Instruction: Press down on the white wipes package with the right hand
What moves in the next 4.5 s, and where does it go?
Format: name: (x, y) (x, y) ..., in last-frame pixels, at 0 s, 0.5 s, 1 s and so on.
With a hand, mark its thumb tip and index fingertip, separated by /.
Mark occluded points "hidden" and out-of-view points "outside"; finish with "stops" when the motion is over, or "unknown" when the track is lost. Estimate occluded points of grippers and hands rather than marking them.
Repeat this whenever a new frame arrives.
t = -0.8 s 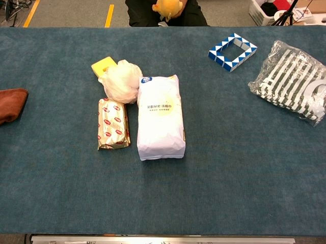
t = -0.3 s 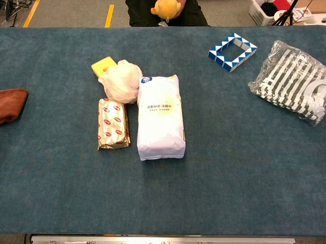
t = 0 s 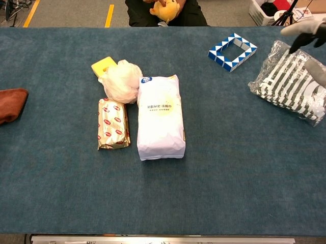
yellow plush toy: (166, 9) (167, 7) (162, 4) (162, 5) (163, 7) (171, 10) (171, 2) (168, 2) (169, 3) (170, 6)
robot hand: (307, 63)/(281, 32) (243, 82)/(199, 74) (198, 133)/(163, 86) (175, 140)/(148, 91) (157, 145)/(137, 96) (154, 151)/(136, 102) (154, 166)/(129, 110) (157, 170)/(134, 119) (181, 140)/(159, 80) (280, 96)/(283, 26)
human hand on the left: (158, 1)/(165, 6) (156, 4)/(165, 15) (157, 1)/(165, 8) (152, 3)/(161, 16) (151, 4)/(159, 21) (160, 2)/(164, 17) (159, 4)/(168, 11) (162, 4)/(166, 11) (163, 4)/(164, 12) (159, 5)/(161, 14)
human hand on the right: (178, 3)/(175, 15) (178, 2)/(175, 12) (174, 2)/(169, 13) (174, 2)/(170, 14) (175, 2)/(173, 14) (177, 1)/(182, 12) (179, 1)/(178, 8) (172, 1)/(169, 16) (169, 4)/(165, 20) (183, 4)/(183, 17)

